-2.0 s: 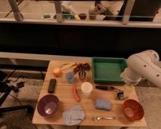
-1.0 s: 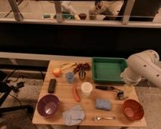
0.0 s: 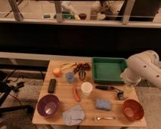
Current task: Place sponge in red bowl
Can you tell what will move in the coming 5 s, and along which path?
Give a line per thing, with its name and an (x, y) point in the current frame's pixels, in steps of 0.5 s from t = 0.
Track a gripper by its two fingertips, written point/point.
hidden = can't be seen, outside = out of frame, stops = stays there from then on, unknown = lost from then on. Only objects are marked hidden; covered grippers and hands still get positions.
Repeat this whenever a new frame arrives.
robot's right gripper: (126, 94)/(121, 76) (123, 100)/(118, 81) (118, 108)/(112, 89) (112, 112)/(105, 93) (108, 112)/(102, 93) (108, 112)/(101, 93) (108, 112)/(102, 93) (108, 112)/(102, 94) (107, 113)/(101, 95) (107, 112)/(101, 94) (106, 109)/(102, 97)

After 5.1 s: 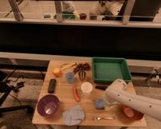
blue sponge: (103, 104) (104, 103) (111, 99) (120, 96) (126, 96) (131, 100) (134, 102) (136, 103) stops
robot's right gripper: (106, 108)/(102, 98) (105, 103)/(105, 101) (112, 97)/(112, 96) (123, 95)/(123, 93) (129, 95)/(129, 94) (136, 99)/(136, 98) (140, 101)/(140, 100) (141, 102)/(141, 101) (142, 104)/(141, 99) (142, 110)/(142, 94) (142, 112)/(142, 92)

